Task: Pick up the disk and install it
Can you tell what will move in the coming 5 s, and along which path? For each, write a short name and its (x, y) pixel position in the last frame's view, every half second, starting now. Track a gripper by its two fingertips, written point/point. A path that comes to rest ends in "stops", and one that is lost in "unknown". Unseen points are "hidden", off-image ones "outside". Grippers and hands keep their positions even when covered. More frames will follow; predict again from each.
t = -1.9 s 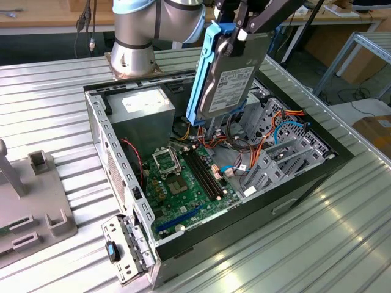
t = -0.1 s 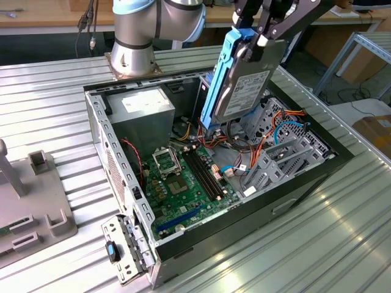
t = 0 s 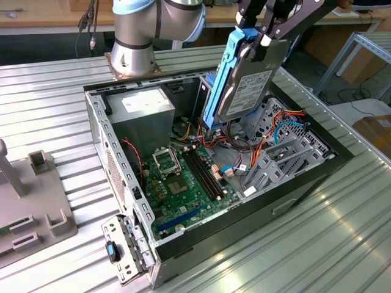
hard disk in blue caddy: (246, 77) (252, 75) (255, 75) (256, 74) (259, 74) (263, 73) (265, 73) (269, 72) (272, 72) stops
gripper: (240, 46)/(253, 58) (248, 46)/(260, 57) (253, 45)/(265, 56) (253, 45)/(266, 56) (257, 44)/(269, 56) (261, 44)/(273, 55) (261, 44)/(274, 55) (266, 43)/(278, 54) (270, 43)/(283, 54) stops

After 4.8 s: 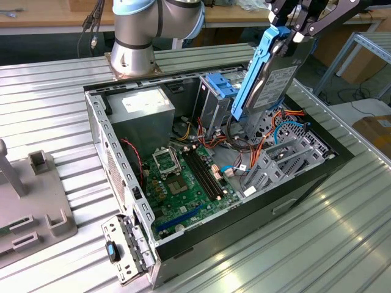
hard disk in blue caddy: (273, 71) (274, 71) (275, 71) (276, 71) (276, 71) (276, 71) (279, 74) (282, 77) (285, 82) (287, 86) (287, 88)
gripper: (272, 42)/(284, 53) (272, 42)/(284, 53) (274, 42)/(287, 53) (275, 42)/(287, 53) (275, 42)/(288, 53) (275, 42)/(288, 53) (277, 43)/(289, 54) (284, 49)/(297, 60) (289, 53)/(302, 65) (289, 56)/(302, 68) (288, 59)/(302, 71)

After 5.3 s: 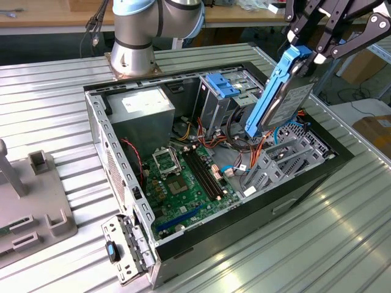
hard disk in blue caddy: (288, 89) (288, 93) (289, 96) (293, 101) (297, 101) (299, 102) (299, 105) (300, 107) (301, 109) stops
gripper: (289, 60)/(302, 72) (289, 66)/(303, 78) (290, 67)/(304, 79) (294, 73)/(308, 85) (299, 73)/(313, 85) (303, 73)/(316, 85) (301, 79)/(313, 91) (300, 83)/(313, 95) (305, 83)/(317, 94) (310, 82)/(322, 93) (311, 83)/(324, 94)

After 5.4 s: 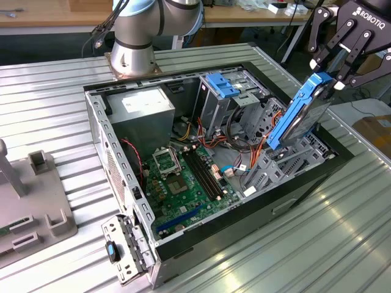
hard disk in blue caddy: (305, 110) (304, 110) (304, 111) (304, 111) (304, 112) (304, 113) (304, 115) (303, 116) (303, 118) (302, 120) (302, 122)
gripper: (311, 84)/(324, 95) (311, 84)/(323, 95) (310, 85)/(323, 96) (310, 85)/(323, 96) (311, 85)/(323, 96) (311, 85)/(323, 96) (311, 88)/(323, 100) (310, 91)/(322, 102) (312, 95)/(324, 106) (310, 98)/(321, 109) (309, 98)/(321, 110)

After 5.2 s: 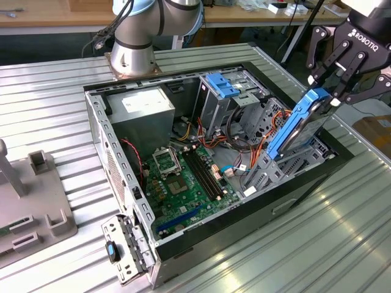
hard disk in blue caddy: (302, 123) (300, 125) (299, 128) (298, 130) (295, 133) (292, 137) (288, 142) (285, 146) (283, 150) (279, 155) (276, 160)
gripper: (309, 98)/(321, 110) (308, 100)/(320, 112) (307, 102)/(319, 113) (306, 104)/(317, 115) (303, 108)/(314, 119) (299, 114)/(310, 125) (296, 118)/(306, 129) (291, 126)/(301, 136) (290, 128)/(300, 139) (287, 132)/(296, 143) (285, 134)/(295, 145)

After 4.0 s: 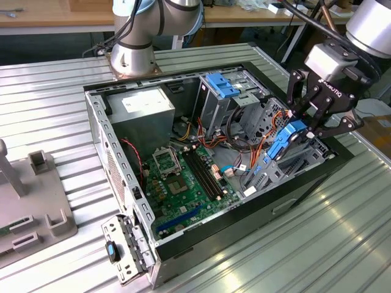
hard disk in blue caddy: (283, 150) (279, 155) (276, 160) (272, 165) stops
gripper: (290, 128)/(300, 139) (287, 132)/(296, 143) (285, 134)/(295, 145) (287, 130)/(301, 146) (291, 128)/(305, 144) (291, 128)/(305, 143) (291, 128)/(305, 143) (291, 128)/(305, 143) (294, 127)/(308, 142) (295, 126)/(309, 141) (298, 125)/(312, 140)

